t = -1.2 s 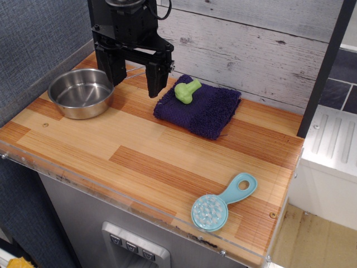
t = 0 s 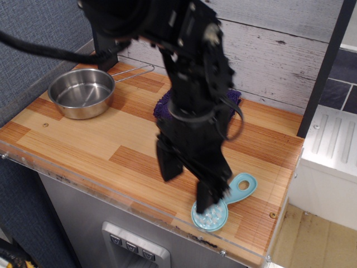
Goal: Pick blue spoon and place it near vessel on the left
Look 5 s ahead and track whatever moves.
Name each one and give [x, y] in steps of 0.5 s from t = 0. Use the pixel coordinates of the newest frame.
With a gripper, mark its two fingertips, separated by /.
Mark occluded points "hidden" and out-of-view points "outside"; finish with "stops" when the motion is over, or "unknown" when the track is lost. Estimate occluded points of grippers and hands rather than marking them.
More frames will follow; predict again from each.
light blue spoon-shaped brush: [223, 203] [223, 203] [235, 204] [237, 202] [218, 173] [169, 119] [123, 128] [107, 131] [101, 133] [103, 135] [105, 135]
black robot gripper: [169, 180]/[202, 213] [183, 198]/[215, 232] [204, 206]/[236, 241] [204, 206]/[233, 237] [185, 181]/[214, 206] [138, 134]/[169, 149] [98, 145]/[131, 154] [82, 147]/[114, 155] [75, 147]/[104, 155] [76, 145]/[104, 157] [83, 118]/[114, 133]

